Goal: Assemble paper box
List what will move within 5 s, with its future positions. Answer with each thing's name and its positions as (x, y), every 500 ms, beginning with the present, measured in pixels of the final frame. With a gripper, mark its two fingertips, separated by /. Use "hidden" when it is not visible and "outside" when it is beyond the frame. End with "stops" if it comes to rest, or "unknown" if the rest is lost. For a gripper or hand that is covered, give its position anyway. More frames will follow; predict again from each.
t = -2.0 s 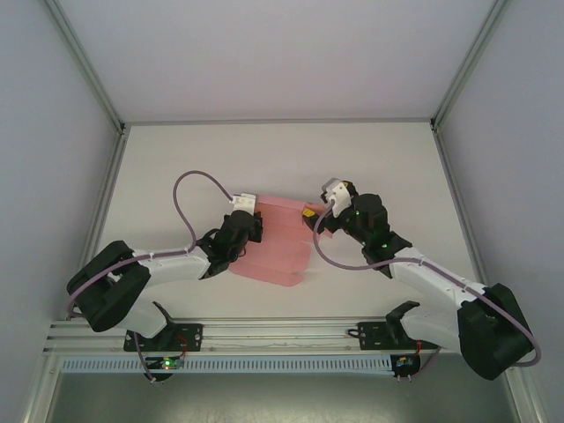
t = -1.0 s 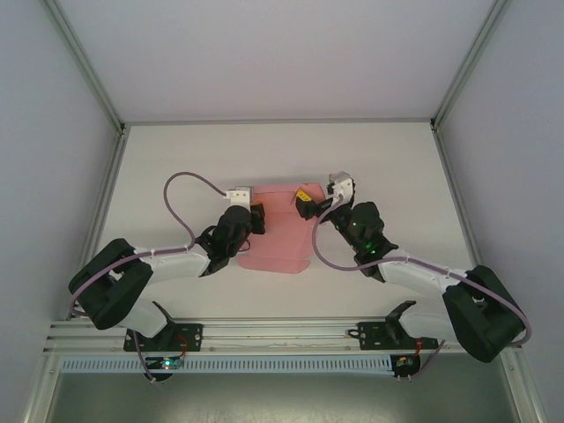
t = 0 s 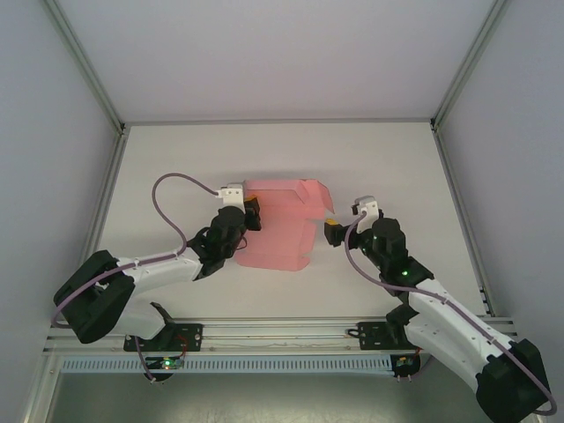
pink paper box: (279, 223) (279, 226) (280, 227) (279, 229) (277, 228) (274, 225) (271, 223) (266, 228) stops
robot's right gripper: (328, 219)/(357, 209) (323, 211)/(351, 201) (316, 206)/(343, 195) (303, 212)/(330, 200) (292, 208)/(322, 195) (308, 208)/(340, 194) (349, 199)/(383, 192) (318, 210)/(339, 199) (301, 221)/(315, 205) (294, 217)/(310, 201) (294, 219)/(306, 205)

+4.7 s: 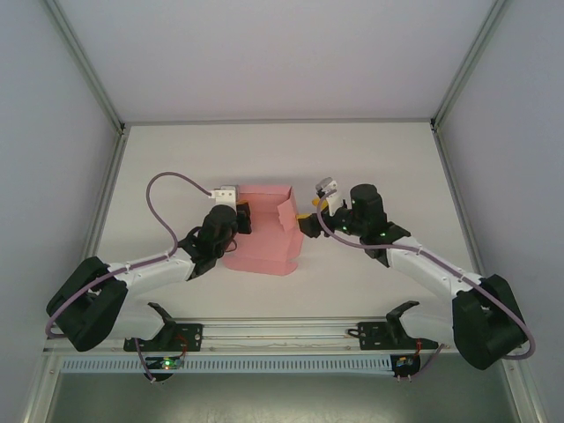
pink paper box: (262, 228) (263, 228) (264, 227) (265, 226) (264, 226) (264, 227) (266, 225) (269, 218) (272, 211) stops
robot's right gripper: (296, 217)/(311, 202) (291, 215)/(301, 203) (282, 205)/(292, 197) (282, 205)/(300, 192) (279, 213)/(295, 198) (303, 208)/(319, 194) (293, 214)/(302, 205) (288, 205)/(296, 199) (297, 185)/(297, 185) (306, 181)/(306, 181) (300, 191)/(302, 190)

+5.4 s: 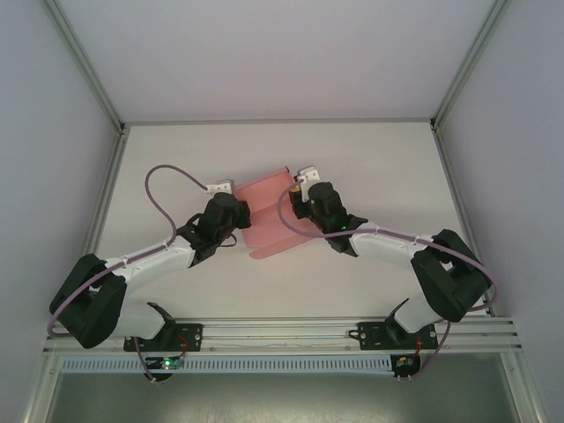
pink paper box: (273, 212) (271, 217) (272, 225) (270, 234) (268, 242) (269, 240) (271, 237) stops
robot's left gripper: (244, 203)/(245, 203) (244, 203)/(246, 203) (249, 207)/(251, 207) (267, 214)/(268, 214) (279, 212)/(279, 214) (283, 225)/(282, 227) (290, 213)/(286, 229) (297, 193)/(292, 225) (253, 158)/(282, 180) (227, 204)/(260, 213) (215, 215)/(248, 221)
robot's right gripper: (295, 187)/(300, 185) (293, 190)/(310, 181) (293, 194)/(319, 176) (328, 198)/(359, 185) (341, 203)/(373, 192) (351, 204)/(385, 196) (353, 206)/(386, 199) (351, 207)/(385, 199) (344, 210)/(376, 202) (328, 213)/(356, 201) (275, 202)/(288, 183)

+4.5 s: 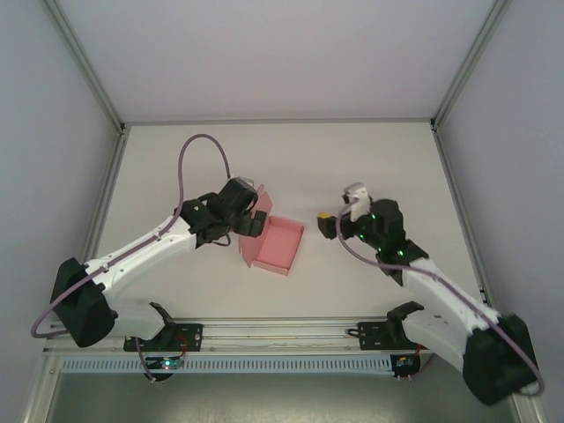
pink paper box: (269, 235) (270, 233) (272, 231) (276, 210) (282, 205) (283, 204) (282, 205) (281, 205) (280, 202) stops
robot's left gripper: (226, 208)/(259, 217) (212, 216)/(246, 222) (205, 216)/(239, 221) (202, 214)/(237, 218) (209, 206)/(244, 211) (221, 190)/(251, 199) (241, 175)/(260, 186) (252, 183)/(256, 186) (254, 181)/(255, 181) stops
robot's right gripper: (319, 213)/(345, 199) (274, 208)/(286, 189) (279, 218)/(282, 214) (296, 208)/(297, 208) (304, 213)/(311, 213) (299, 195)/(329, 186) (297, 186)/(315, 168) (306, 190)/(310, 185) (305, 186)/(305, 186) (301, 183)/(303, 183) (301, 184)/(301, 184)

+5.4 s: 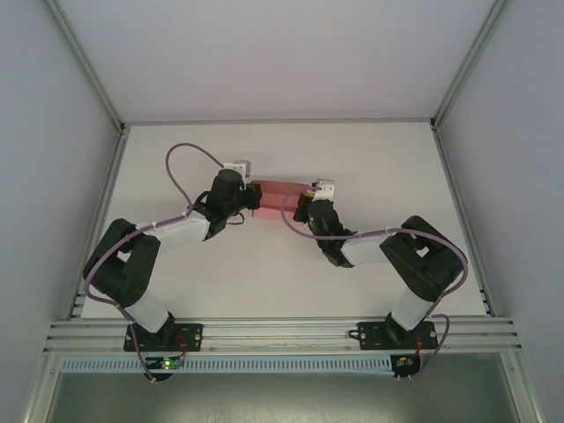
pink paper box: (279, 201) (277, 218) (276, 225) (276, 232) (275, 235) (276, 235) (279, 235) (283, 235) stops
robot's left gripper: (260, 187)/(261, 187) (256, 203)/(259, 204) (237, 217)/(258, 218) (227, 208)/(254, 199) (241, 231)/(260, 219) (250, 232)/(260, 225) (252, 230)/(257, 226) (261, 223)/(265, 221) (261, 223)/(265, 221) (262, 223)/(264, 222) (260, 222)/(260, 222)
robot's right gripper: (303, 193)/(303, 193) (303, 208)/(303, 208) (305, 212)/(305, 212) (299, 219)/(299, 218) (299, 226)/(299, 226) (297, 235)/(305, 232) (301, 252)/(325, 240) (316, 235)/(342, 229) (300, 229)/(318, 226) (305, 225)/(311, 224) (303, 221)/(323, 221)

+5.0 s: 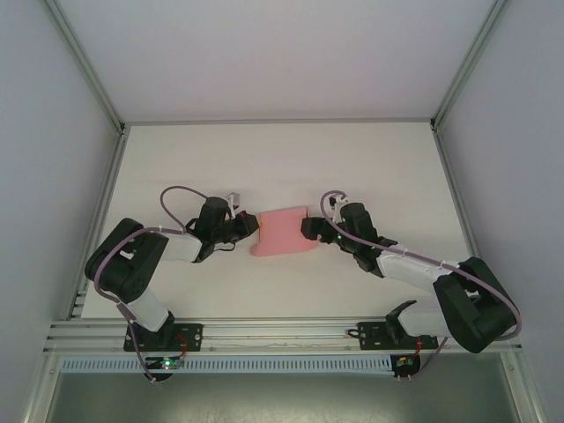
pink paper box: (284, 232) (283, 232) (283, 229) (300, 218) (307, 214) (308, 215) (306, 215) (314, 216) (287, 236) (279, 238) (278, 238)
robot's left gripper: (260, 222)/(260, 222) (259, 222)/(260, 222) (252, 219)/(261, 217) (272, 216)/(289, 245) (286, 214)/(294, 246) (294, 209)/(300, 231) (293, 214)/(297, 226) (295, 215)/(296, 231) (271, 229)/(270, 244) stops
robot's right gripper: (303, 221)/(323, 221) (289, 228)/(302, 232) (292, 219)/(299, 222) (312, 208)/(319, 215) (316, 206)/(320, 217) (318, 210)/(320, 220) (317, 206)/(320, 224) (329, 190)/(345, 201) (329, 209)/(350, 207) (306, 231)/(320, 222) (304, 231)/(313, 221)

